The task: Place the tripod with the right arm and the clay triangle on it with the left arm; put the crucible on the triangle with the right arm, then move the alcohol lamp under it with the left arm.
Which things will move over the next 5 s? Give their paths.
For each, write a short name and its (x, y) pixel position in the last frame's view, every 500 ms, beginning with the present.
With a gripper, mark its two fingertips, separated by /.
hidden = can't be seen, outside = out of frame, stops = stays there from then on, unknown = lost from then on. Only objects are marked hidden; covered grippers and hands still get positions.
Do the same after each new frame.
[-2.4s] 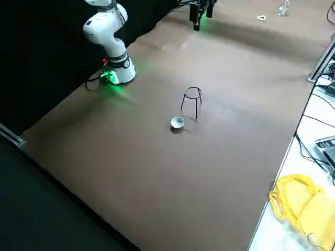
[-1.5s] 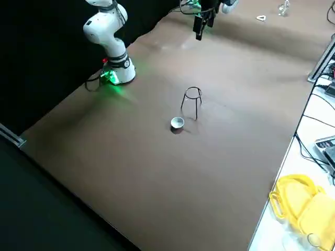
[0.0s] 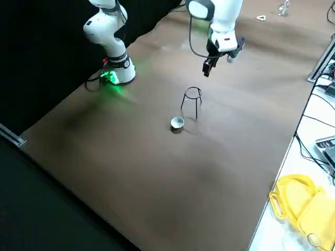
black metal tripod: (192, 100) (192, 100) (192, 100) (192, 100) (192, 100) (192, 100) (193, 102) (201, 93) (212, 80) (224, 68) (236, 57)
white clay triangle: (262, 18) (262, 18) (262, 18) (262, 18) (262, 18) (262, 18) (262, 18) (265, 14) (269, 8) (272, 4) hidden
robot's left gripper: outside outside (273, 3)/outside (267, 13)/(266, 6) (261, 17)/(259, 13) (260, 18)/(259, 16) (260, 18)/(259, 17) (266, 16)/(266, 15) (271, 5)/(271, 4) outside outside
robot's right gripper: (207, 75)/(213, 66) (200, 83)/(204, 75) (195, 86)/(198, 78) (196, 90)/(199, 83) (196, 92)/(198, 86) (196, 92)/(197, 89) (196, 91)/(197, 90) (200, 89)/(201, 87) (213, 76)/(213, 75) (230, 58)/(231, 57) (242, 47)/(243, 46)

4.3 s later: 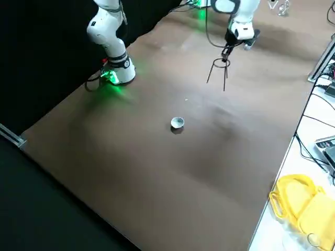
black metal tripod: (220, 72) (232, 61) (240, 53) (241, 49) (242, 46) (242, 43) stops
robot's left gripper: (273, 1)/(272, 0) outside outside outside outside outside outside stops
robot's right gripper: (225, 61)/(225, 60) (239, 52)/(240, 51) (248, 41)/(249, 40) (253, 35)/(254, 34) (249, 34)/(250, 33) (244, 34)/(245, 33) (243, 32)/(244, 31) (244, 32)/(245, 31) (245, 32)/(246, 31) (245, 32)/(247, 30) (245, 31)/(250, 24)

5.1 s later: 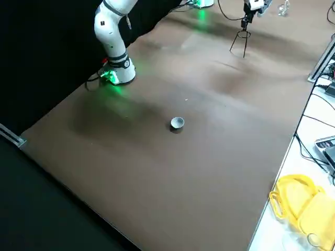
white ceramic crucible: (177, 123) (177, 123) (177, 123) (177, 123) (177, 123) (177, 123) hidden hidden hidden hidden (196, 110)
white clay triangle: hidden hidden hidden hidden hidden (249, 27) (248, 28) (246, 29) (244, 31) stops
robot's left gripper: outside outside outside (257, 7)/(257, 7) (252, 20)/(252, 20) (249, 24)/(249, 24) (248, 26)/(248, 26) (245, 28)/(245, 28) stops
robot's right gripper: (245, 30)/(250, 23) (249, 26)/(255, 18) (238, 42)/(246, 34) (206, 93)/(215, 83) (181, 125)/(188, 116) (174, 126)/(180, 119) (173, 127)/(177, 121) (172, 127)/(175, 123) (172, 126)/(173, 125) (178, 125)/(179, 124) (187, 119)/(188, 118)

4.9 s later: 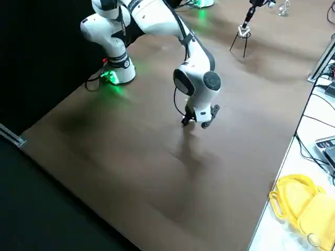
white ceramic crucible: (191, 117) (211, 89) (225, 70) (229, 64) (237, 50) (250, 27) (253, 24) (249, 22) (245, 22) (244, 25) (243, 28)
robot's left gripper: (244, 28)/(244, 28) (243, 28)/(243, 27) (243, 27)/(243, 27) (243, 28)/(243, 27) (244, 27)/(245, 26) (269, 4)/outside outside outside outside outside outside
robot's right gripper: (186, 121)/(186, 120) (204, 100)/(204, 99) (222, 68)/(223, 67) (225, 64)/(225, 63) (227, 60)/(228, 59) (243, 30)/(244, 29) (249, 25)/(249, 24) (245, 24)/(246, 23) (240, 25)/(240, 24) (237, 29)/(238, 28) (238, 30)/(238, 29)

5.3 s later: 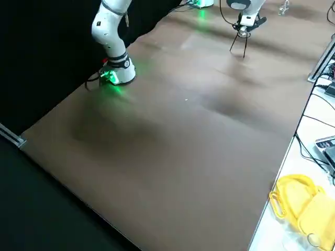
glass alcohol lamp: (283, 9) (283, 9) (283, 9) (283, 9) (283, 9) (283, 9) (283, 9) (284, 9) (281, 12) (275, 15) (261, 20)
robot's left gripper: outside outside outside/(297, 1) (280, 2)/(291, 4) (281, 4)/(293, 6) (280, 7)/(291, 9) (280, 8)/(291, 9) (279, 9)/(290, 11) (279, 10)/(289, 12) (272, 14)/(282, 17) (256, 20)/(265, 24)
robot's right gripper: (238, 30)/(239, 29) (238, 31)/(240, 29) (238, 31)/(241, 29) (237, 30)/(241, 28) (241, 31)/(244, 28) (236, 39)/(239, 36) (224, 40)/(228, 37) (211, 32)/(215, 27) (209, 29)/(213, 24) (207, 31)/(217, 20) (206, 33)/(218, 20)

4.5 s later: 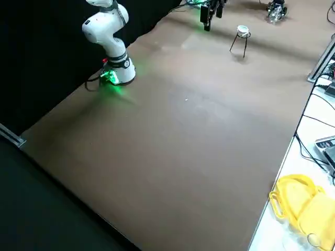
glass alcohol lamp: (275, 16) (260, 21) (246, 26) (238, 29) (235, 32) (235, 35) (236, 36) (236, 38) (236, 39) stops
robot's left gripper: (272, 14)/(282, 17) (255, 20)/(264, 24) (242, 24)/(251, 29) (233, 28)/(242, 33) (229, 31)/(239, 36) (231, 34)/(241, 39) (230, 35)/(240, 40) (231, 37)/(241, 41) stops
robot's right gripper: (207, 30)/(217, 19) (206, 33)/(218, 20) (204, 35)/(217, 22) stops

